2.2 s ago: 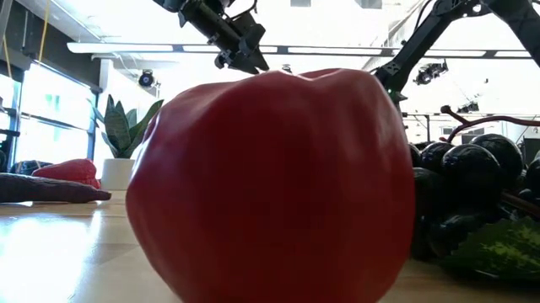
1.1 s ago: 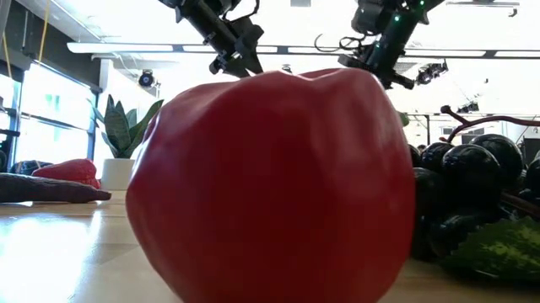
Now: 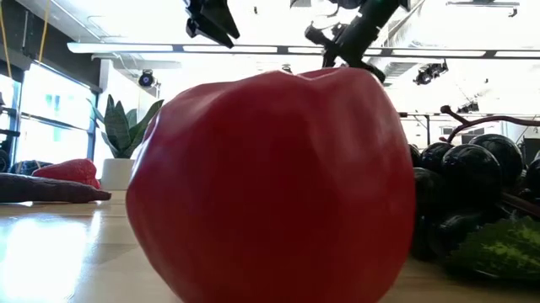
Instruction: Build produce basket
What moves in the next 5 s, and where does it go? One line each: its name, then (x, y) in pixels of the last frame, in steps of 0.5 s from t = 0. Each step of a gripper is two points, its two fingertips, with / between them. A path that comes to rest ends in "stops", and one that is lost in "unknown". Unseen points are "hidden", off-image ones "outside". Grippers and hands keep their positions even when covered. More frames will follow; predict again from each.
robot's left gripper: (230, 44)/(236, 37) (237, 34)/(240, 25) (238, 29)/(241, 19) (231, 19)/(235, 7) (220, 17)/outside (231, 26)/(217, 4) (236, 62)/(221, 43) (249, 131)/(230, 117) (250, 177)/(230, 168) (248, 207)/(232, 205) (243, 205)/(242, 206)
robot's right gripper: (317, 89)/(321, 91) (308, 117)/(314, 119) (303, 122)/(318, 128) (305, 84)/(319, 94) (303, 71)/(317, 83) (301, 67)/(314, 81) (301, 66)/(313, 80) (305, 70)/(317, 83) (308, 73)/(321, 86) (309, 74)/(321, 86) (313, 77)/(325, 89)

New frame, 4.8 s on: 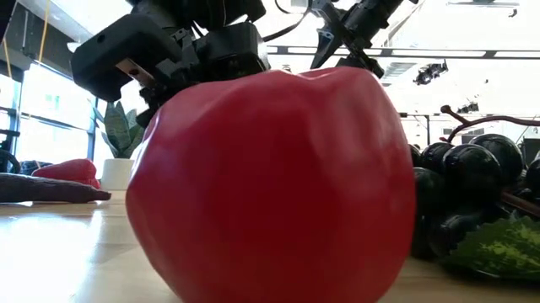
robot's left gripper: (245, 206)/(239, 206) (240, 205)/(238, 205) (239, 174)/(238, 174) (256, 126)/(255, 125) (260, 71)/(260, 70) (248, 97)/(249, 97) (252, 119)/(253, 119) (253, 129)/(257, 129) (251, 116)/(259, 114) (252, 102)/(261, 102) (249, 104)/(258, 105)
robot's right gripper: (310, 75)/(323, 87) (315, 79)/(327, 90) (321, 85)/(334, 95) (326, 72)/(339, 82) (328, 69)/(342, 80) (328, 70)/(343, 80) (362, 89)/(377, 96) (407, 101)/(421, 104) (446, 129)/(454, 131) (468, 136)/(462, 142) (469, 157)/(452, 159)

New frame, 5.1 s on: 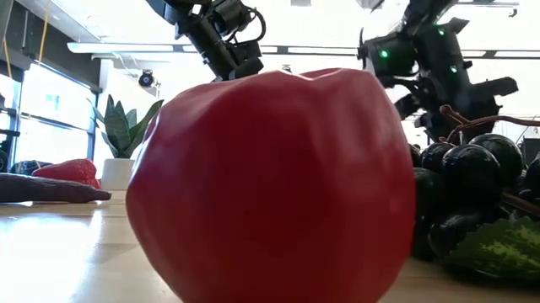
red chili pepper: hidden hidden hidden hidden (430, 117) (354, 69) (326, 72) hidden hidden hidden hidden
robot's left gripper: (248, 105)/(257, 106) (247, 105)/(256, 106) (247, 105)/(256, 106) (245, 107)/(253, 108) (247, 108)/(255, 109) (247, 93)/(253, 93) (233, 86)/(237, 85) (204, 87)/(205, 83) (156, 87)/(156, 80) (100, 90)/(90, 76) (39, 74)/outside
robot's right gripper: (479, 163)/(460, 165) (483, 192)/(464, 188) (488, 205)/(473, 200) (473, 187)/(471, 186) (418, 123)/(419, 125) (337, 70)/(340, 73) (310, 84)/(314, 88) (307, 123)/(312, 125) (307, 131)/(317, 136) (295, 109)/(309, 118) (288, 85)/(301, 96)

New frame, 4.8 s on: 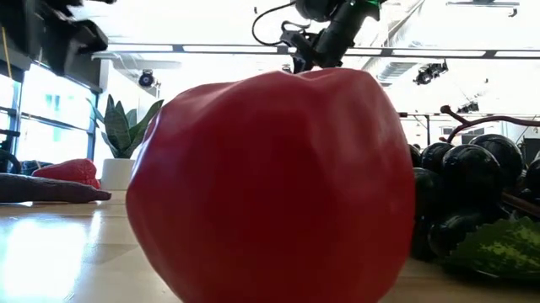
orange carrot: hidden hidden hidden hidden hidden hidden hidden hidden (127, 45) (206, 87) (224, 87)
robot's left gripper: (67, 84)/(38, 66) outside outside outside outside outside outside outside (153, 74)/(150, 72) (216, 96)/(216, 96) (245, 92)/(247, 92)
robot's right gripper: (290, 96)/(304, 105) (293, 68)/(305, 79) (294, 52)/(306, 65) (297, 54)/(309, 66) (298, 54)/(309, 66) (303, 57)/(314, 68) (307, 58)/(317, 69) (324, 63)/(332, 73) (329, 66)/(335, 75) (329, 68)/(337, 76) (341, 78)/(354, 80)

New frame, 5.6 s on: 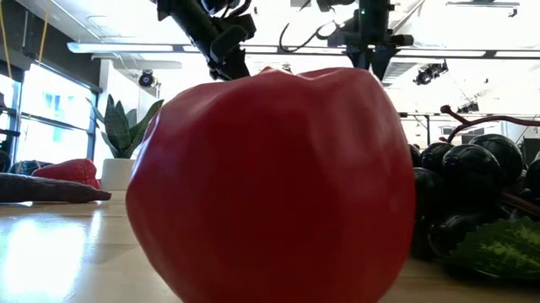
robot's right gripper: (363, 87)/(376, 85) (370, 90)/(389, 88) (379, 97)/(395, 96) (376, 114)/(393, 115) (374, 130)/(390, 132) (380, 151)/(397, 156) (382, 169)/(398, 173) (389, 182)/(404, 183) (396, 187)/(407, 187) (390, 166)/(401, 167) (354, 110)/(364, 116)

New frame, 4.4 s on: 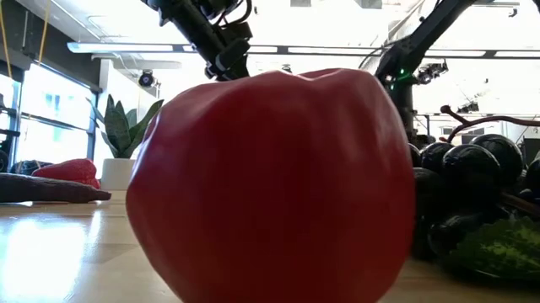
robot's left gripper: (244, 91)/(252, 91) (242, 93)/(250, 93) (233, 77)/(240, 77) (218, 80)/(222, 79) (216, 81)/(218, 79) (190, 91)/(190, 89) (159, 110)/(155, 109) (94, 145)/(73, 144) (85, 155)/(62, 156) (92, 188)/(72, 196) (84, 207)/(72, 214)
robot's right gripper: (394, 175)/(404, 175) (365, 121)/(376, 126) (320, 81)/(329, 91) (308, 96)/(321, 108) (301, 116)/(318, 129) (294, 98)/(311, 115) (289, 74)/(304, 91) (300, 66)/(313, 83) stops

